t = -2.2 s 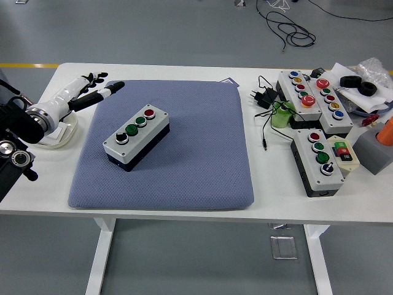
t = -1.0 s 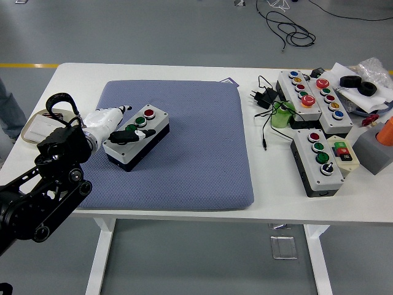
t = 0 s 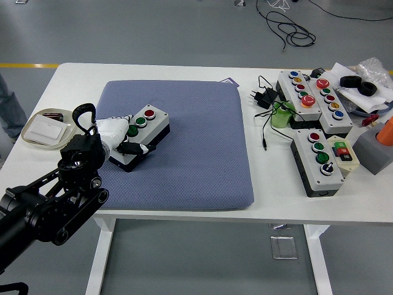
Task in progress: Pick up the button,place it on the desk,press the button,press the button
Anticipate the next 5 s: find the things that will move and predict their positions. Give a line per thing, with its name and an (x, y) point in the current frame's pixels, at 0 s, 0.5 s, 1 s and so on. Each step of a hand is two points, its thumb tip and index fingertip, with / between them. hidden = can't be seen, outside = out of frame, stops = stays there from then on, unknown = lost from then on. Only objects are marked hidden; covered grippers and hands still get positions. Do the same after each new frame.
grey push-button box: (137, 138) (137, 138) (141, 135) (151, 126) (169, 133) (177, 145) (178, 152) (174, 156) (173, 158) stops
white and black robot hand: (155, 147)/(133, 117) (151, 154)/(133, 118) (143, 154)/(131, 117) (150, 145)/(142, 108) (162, 150)/(166, 112) (167, 162)/(179, 124) (168, 167)/(182, 130) (165, 170)/(178, 134) (164, 172)/(178, 138) (165, 173)/(179, 136) (172, 164)/(184, 122)

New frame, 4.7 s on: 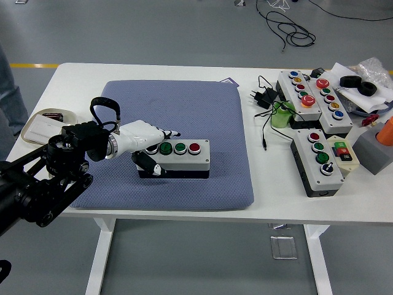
white and black robot hand: (166, 173)/(180, 135) (177, 157)/(188, 111) (190, 139)/(196, 88) (199, 128)/(195, 87) (199, 153)/(190, 125) (197, 165)/(187, 141) (191, 167)/(181, 145) (190, 169)/(181, 146) (191, 172)/(182, 148) (193, 165)/(184, 141) (202, 167)/(193, 142)

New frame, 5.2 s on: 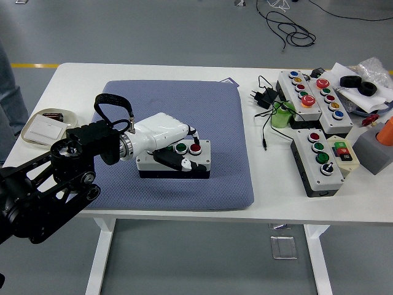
white and black robot hand: (206, 169)/(197, 144) (204, 171)/(195, 146) (204, 177)/(195, 150) (201, 163)/(193, 139) (176, 108)/(167, 90) (118, 52)/(115, 47) (65, 50)/(78, 54) (39, 50)/(59, 56) (42, 50)/(62, 57) stops

